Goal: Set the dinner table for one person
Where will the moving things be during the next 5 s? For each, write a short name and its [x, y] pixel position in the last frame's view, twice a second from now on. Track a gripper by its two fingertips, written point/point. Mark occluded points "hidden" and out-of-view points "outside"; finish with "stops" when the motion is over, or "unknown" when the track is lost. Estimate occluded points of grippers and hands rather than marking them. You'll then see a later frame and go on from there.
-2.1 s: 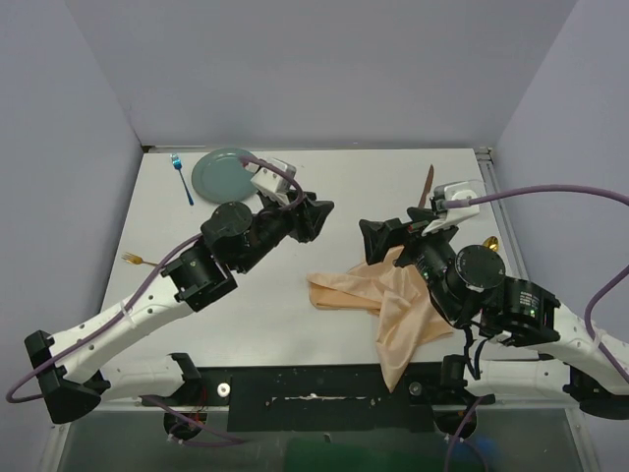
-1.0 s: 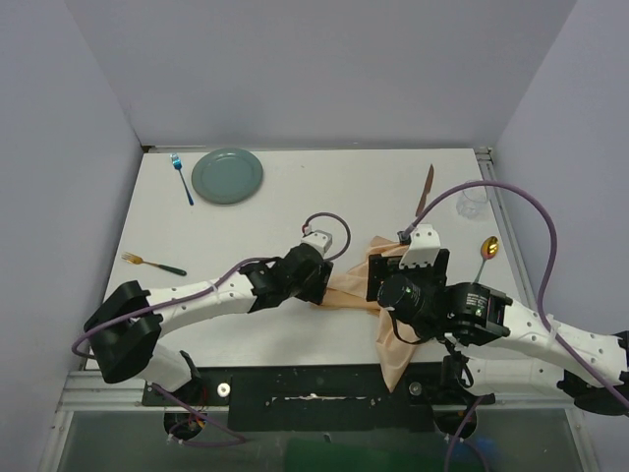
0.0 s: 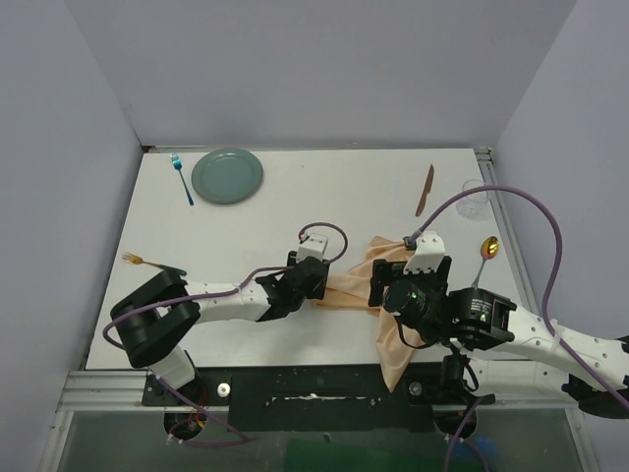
peach cloth placemat: [385, 300] [380, 296] [374, 292] [371, 292] [371, 292] [371, 292] [371, 292] [370, 291] [368, 290] [361, 288] [360, 288]
robot's left gripper: [305, 275]/[321, 279] [308, 276]/[310, 276] [273, 252]/[275, 252] [247, 238]/[249, 238] [257, 258]/[284, 256] [275, 263]/[292, 261] [279, 268]/[292, 267] [284, 270]/[290, 269] [285, 270]/[287, 269] [272, 265]/[274, 265] [270, 268]/[272, 267]
robot's right gripper: [371, 280]/[414, 277] [365, 297]/[406, 290] [361, 353]/[397, 338] [353, 375]/[365, 368] [348, 387]/[359, 378] [356, 381]/[367, 372] [357, 379]/[368, 371] [357, 380]/[367, 372] [357, 382]/[367, 374] [361, 392]/[382, 375] [362, 393]/[379, 379]

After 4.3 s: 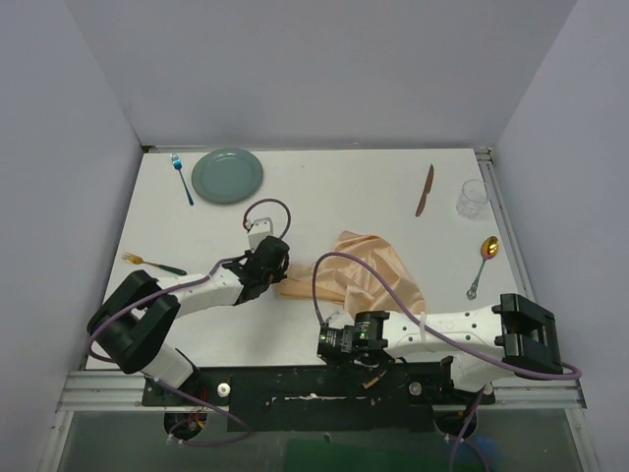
peach cloth placemat: [362, 288] [360, 288] [359, 287] [359, 287] [359, 287] [359, 287] [359, 287] [347, 280] [333, 270] [309, 254] [302, 260]
robot's left gripper: [274, 268]/[277, 267] [270, 266]/[272, 266] [269, 268]/[271, 268] [269, 268]/[271, 268] [269, 268]/[271, 268] [269, 268]/[271, 268] [268, 269]/[270, 268] [268, 269]/[270, 269] [262, 235]/[264, 234] [194, 188]/[196, 187] [165, 181]/[167, 180]
robot's right gripper: [357, 389]/[378, 373] [364, 393]/[382, 378] [360, 393]/[372, 382] [375, 379]/[377, 378] [365, 374]/[379, 365] [356, 378]/[369, 369] [354, 382]/[364, 374] [362, 377]/[364, 376] [371, 313]/[373, 313] [396, 262]/[398, 261] [456, 224]/[458, 223]

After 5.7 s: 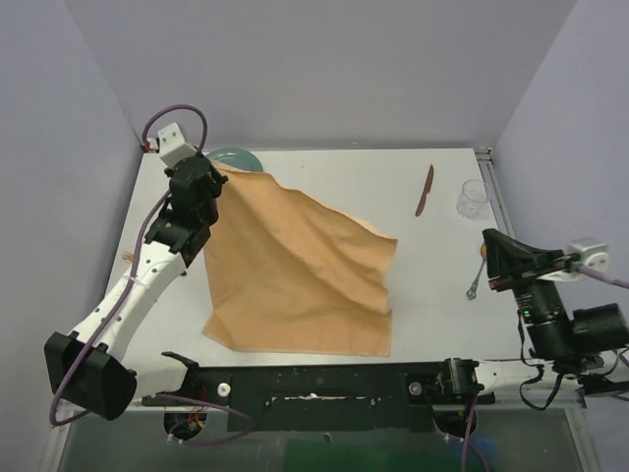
peach cloth placemat: [290, 270] [255, 206] [246, 189] [251, 196] [253, 204] [255, 210] [256, 217] [257, 226] [259, 232] stops
robot's left gripper: [206, 160]/[208, 159] [218, 102]/[220, 101] [219, 104]/[221, 103] [226, 114]/[228, 114] [222, 133]/[225, 132] [230, 139]/[232, 138] [234, 158]/[236, 157] [208, 173]/[210, 172] [218, 187]/[220, 186] [219, 192]/[221, 192] [219, 195]/[222, 194]
robot's right gripper: [482, 227]/[485, 227] [591, 58]/[592, 58] [496, 210]/[498, 205] [587, 80]/[603, 55] outside outside [151, 341]/[235, 325] [295, 169]/[321, 151] [342, 187]/[377, 176] [315, 273]/[335, 263] [312, 247]/[327, 243]

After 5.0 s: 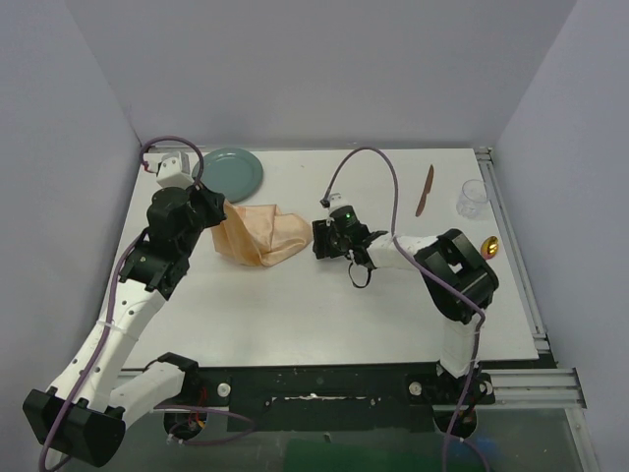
peach cloth placemat: [258, 234] [258, 234] [258, 234] [258, 235] [258, 236] [267, 232] [283, 226] [298, 220] [300, 227] [295, 243] [317, 170]
robot's left gripper: [220, 195]/[222, 194] [219, 196]/[221, 195] [219, 197]/[221, 196] [220, 200]/[222, 199] [220, 201]/[223, 200] [220, 200]/[222, 199] [218, 201]/[220, 200] [206, 171]/[209, 170] [144, 158]/[146, 157] [209, 135]/[211, 134] [213, 97]/[215, 96]
robot's right gripper: [314, 248]/[329, 244] [305, 241]/[317, 238] [303, 228]/[316, 224] [310, 233]/[315, 231] [313, 243]/[328, 237] [313, 239]/[319, 237] [327, 239]/[329, 238] [339, 181]/[341, 180] [400, 165]/[403, 164] [392, 142]/[395, 141] [426, 87]/[429, 87]

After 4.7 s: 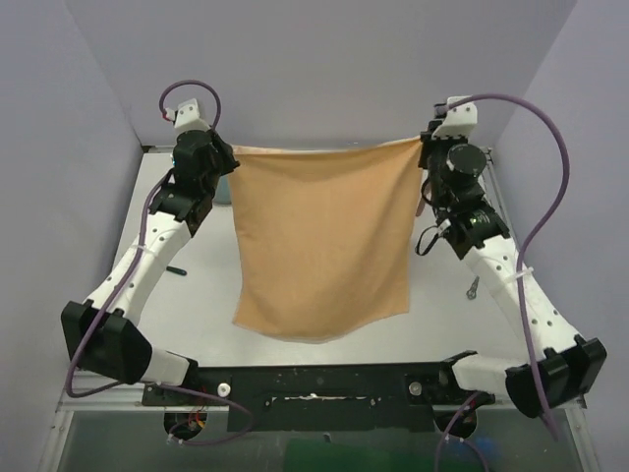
peach cloth placemat: [322, 236] [313, 119] [316, 176] [321, 236] [326, 260] [326, 274] [326, 274] [326, 274] [327, 273] [328, 258] [330, 245]
robot's left gripper: [226, 146]/[228, 145] [206, 71]/[209, 70] [228, 162]/[230, 162] [233, 271]/[236, 271] [237, 293]/[242, 293] [220, 279]/[247, 275] [258, 214]/[282, 207] [259, 203]/[281, 196] [258, 229]/[280, 223] [262, 219]/[283, 214] [261, 204]/[282, 198]
robot's right gripper: [430, 128]/[433, 128] [431, 61]/[434, 61] [420, 171]/[423, 171] [396, 259]/[398, 259] [406, 285]/[408, 285] [401, 263]/[415, 263] [403, 237]/[405, 238] [413, 216]/[415, 216] [403, 229]/[405, 230] [400, 219]/[401, 220] [400, 205]/[402, 205]

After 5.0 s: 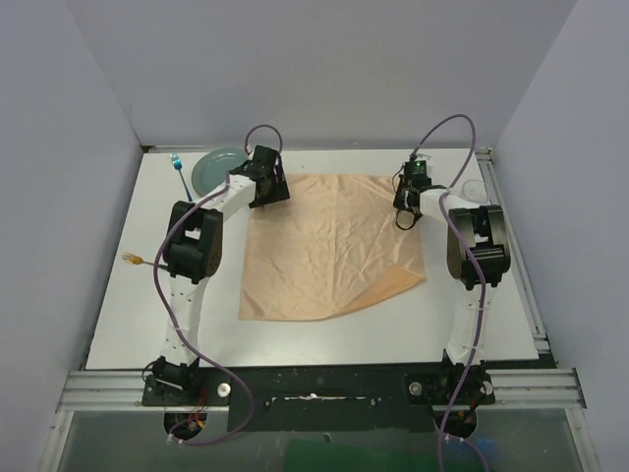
robot's left gripper: [262, 204]/[283, 199] [249, 203]/[273, 196] [254, 196]/[266, 193] [240, 223]/[248, 221] [237, 233]/[245, 231] [236, 235]/[244, 233] [236, 236]/[243, 234] [237, 239]/[244, 237] stops
robot's right gripper: [400, 205]/[402, 205] [404, 198]/[414, 200] [375, 226]/[382, 226] [392, 265]/[399, 264] [389, 277]/[400, 276] [388, 268]/[398, 268] [389, 264]/[394, 264] [392, 269]/[395, 269] [386, 266]/[392, 266] [390, 267]/[392, 267] [397, 263]/[399, 263]

